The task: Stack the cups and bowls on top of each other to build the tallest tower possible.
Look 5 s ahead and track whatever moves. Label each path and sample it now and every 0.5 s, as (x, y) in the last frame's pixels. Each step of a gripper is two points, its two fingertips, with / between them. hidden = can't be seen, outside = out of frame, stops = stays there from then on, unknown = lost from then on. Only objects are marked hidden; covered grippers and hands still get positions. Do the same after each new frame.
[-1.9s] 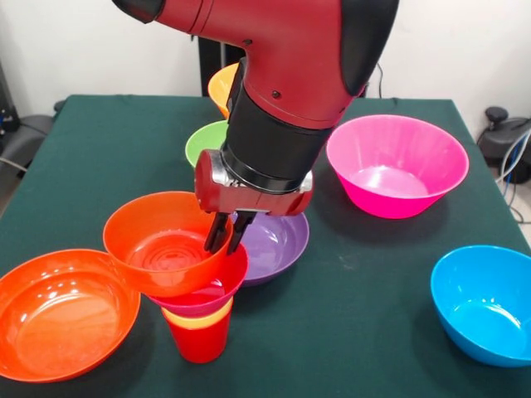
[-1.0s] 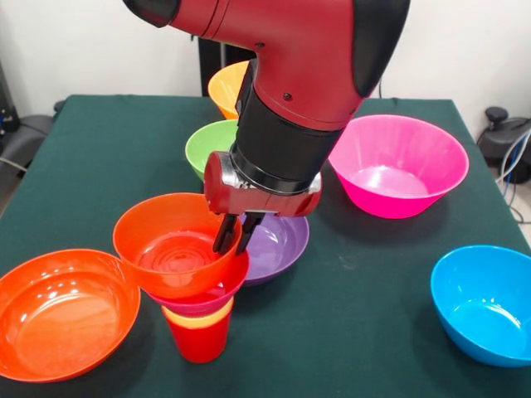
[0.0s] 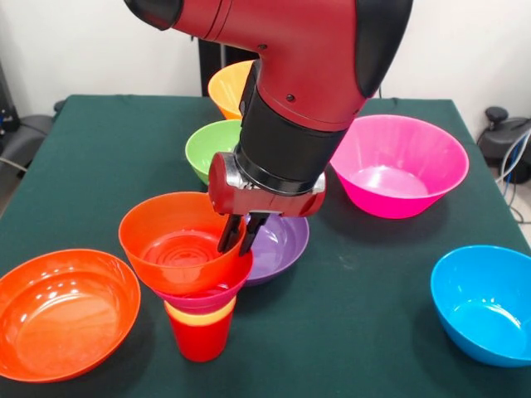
small orange bowl: (183, 244) (196, 239) (207, 232) (209, 224) (198, 227) (185, 239) (186, 239) (187, 240) (187, 240) (186, 240) (182, 239)
small pink bowl: (200, 270) (211, 267) (220, 263) (219, 257) (209, 252) (199, 253) (199, 253) (199, 253) (199, 253) (199, 253) (193, 253)
yellow cup: (200, 315) (206, 312) (210, 308) (210, 302) (204, 298) (196, 298) stops
red cup: (200, 331) (205, 328) (208, 324) (207, 319) (201, 315) (195, 313) stops
gripper: (238, 253)/(238, 253) (239, 253)/(239, 253) (259, 252)/(223, 252) (258, 249)/(222, 249) (248, 247)/(226, 246) (239, 247)/(239, 247) stops

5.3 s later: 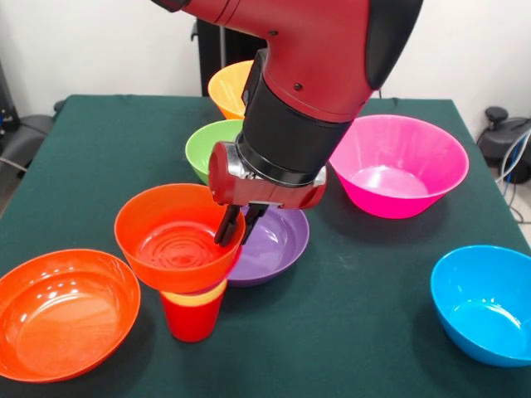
small orange bowl: (180, 238) (172, 228) (166, 220) (166, 220) (165, 220) (167, 220) (176, 219) stops
small pink bowl: (189, 253) (183, 253) (178, 255) stops
gripper: (235, 245)/(235, 245) (230, 238)/(230, 238) (226, 231)/(226, 231) (226, 231)/(226, 231) (225, 231)/(225, 231) (225, 231)/(225, 231) (236, 230)/(236, 230) stops

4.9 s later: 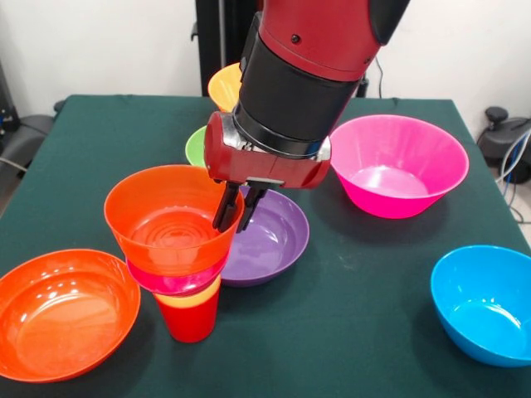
small orange bowl: (174, 220) (167, 219) (158, 218) (145, 213) (138, 211) (143, 211) (148, 211) (151, 211) (160, 211) stops
gripper: (235, 230)/(235, 230) (227, 230)/(227, 230) (219, 229)/(219, 229) (205, 225)/(205, 225) (199, 223)/(199, 223) (203, 222)/(203, 222) (207, 222)/(207, 222) (209, 223)/(209, 223) (218, 223)/(218, 223) stops

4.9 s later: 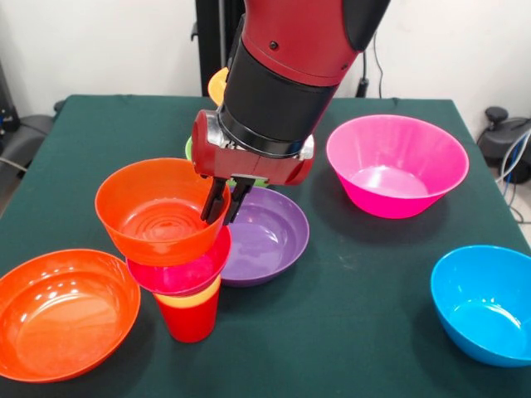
small orange bowl: (163, 211) (166, 211) (170, 212) (172, 213) (176, 218) (181, 229) (183, 234) (183, 235) (183, 235) (179, 238) (179, 238)
gripper: (222, 223)/(222, 223) (224, 222)/(224, 222) (231, 223)/(231, 223) (231, 223)/(231, 223) (233, 227)/(233, 227) (237, 235)/(237, 235) (238, 240)/(238, 240) (238, 241)/(238, 241) (238, 240)/(238, 240) (248, 240)/(225, 239) (261, 239)/(225, 237)

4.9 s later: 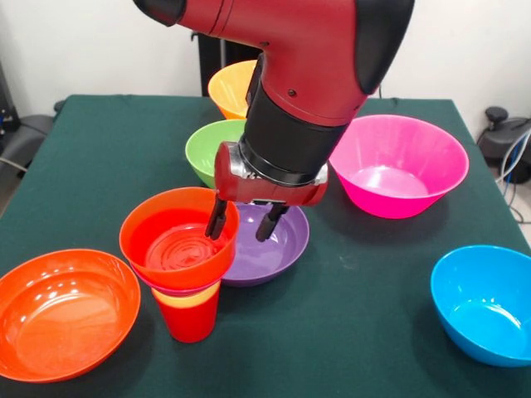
gripper: (260, 239)/(224, 238) (256, 235)/(220, 233) (240, 217)/(202, 212) (239, 192)/(199, 184) (246, 184)/(206, 176) (246, 184)/(206, 176) (262, 182)/(221, 176) (287, 179)/(246, 174) (318, 180)/(277, 177) (331, 187)/(291, 187) (323, 199)/(283, 199)

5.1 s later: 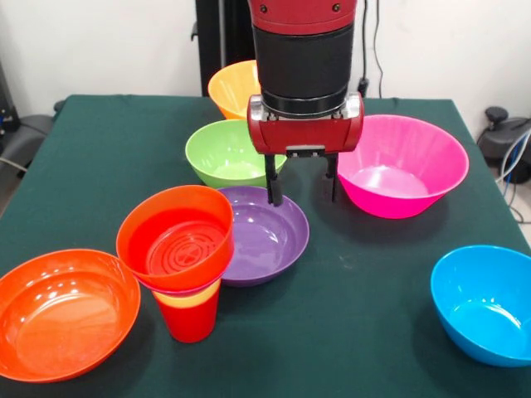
gripper: (325, 202)/(286, 203) (332, 202)/(293, 203) (354, 194)/(316, 196) (389, 158)/(350, 161) (415, 148)/(374, 152) (417, 174)/(375, 178) (429, 193)/(387, 196) (452, 206)/(410, 210) (478, 229)/(439, 233) (463, 246)/(426, 248) (447, 251)/(412, 253)

